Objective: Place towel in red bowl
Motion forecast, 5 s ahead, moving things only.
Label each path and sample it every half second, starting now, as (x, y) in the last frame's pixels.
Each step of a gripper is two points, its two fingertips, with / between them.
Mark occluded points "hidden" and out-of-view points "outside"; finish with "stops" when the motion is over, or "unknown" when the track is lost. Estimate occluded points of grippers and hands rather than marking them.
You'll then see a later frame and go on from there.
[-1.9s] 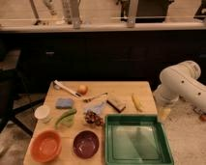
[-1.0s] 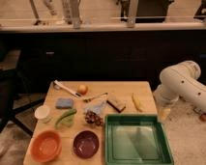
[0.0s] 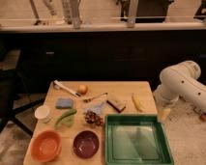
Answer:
robot's right gripper: (159, 120)/(153, 97) (159, 120)/(153, 97) (159, 120)/(153, 97) (155, 122)/(139, 101) (146, 122)/(123, 108) (146, 123)/(123, 109) (138, 119)/(117, 106) (130, 116)/(110, 104) (121, 113)/(102, 100) (116, 110)/(96, 100) (115, 110)/(96, 100)

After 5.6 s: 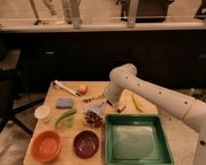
light blue towel: (95, 109) (95, 109) (95, 109) (95, 109) (95, 109) (92, 108) (93, 108) (93, 106) (92, 103) (88, 99) (84, 96)
robot's right gripper: (114, 111)/(95, 100) (111, 109)/(92, 99) (108, 109)/(90, 100) (105, 111)/(88, 102) (102, 112)/(86, 103) (98, 111)/(90, 107) (95, 109)/(94, 108) (94, 103)/(93, 103) (92, 98)/(90, 97) (87, 92)/(86, 92) (83, 87)/(82, 87)

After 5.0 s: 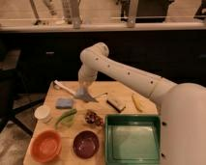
light blue towel: (84, 96) (80, 97) (75, 98) (71, 99) (60, 104) (49, 109) (42, 116) (42, 126) (42, 133) (41, 135) (39, 136)
robot's right gripper: (83, 87)/(82, 87) (75, 87)/(74, 86) (70, 88)/(69, 88) (71, 88)/(69, 88) (64, 87)/(62, 87) (47, 95)/(45, 95) (35, 108)/(33, 108) (37, 117)/(35, 117) (38, 123)/(36, 123) (38, 123)/(36, 123) (36, 125)/(34, 125)

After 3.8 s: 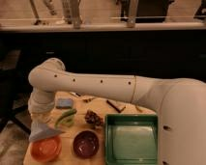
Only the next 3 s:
light blue towel: (43, 133) (42, 134) (40, 135) (38, 137) (35, 142) (36, 147) (38, 149)
robot's right gripper: (38, 122)/(36, 123) (38, 123)/(36, 123) (37, 123)/(35, 123) (33, 127)/(31, 128) (27, 134)/(25, 135) (28, 139)/(26, 140) (33, 143)/(31, 143)

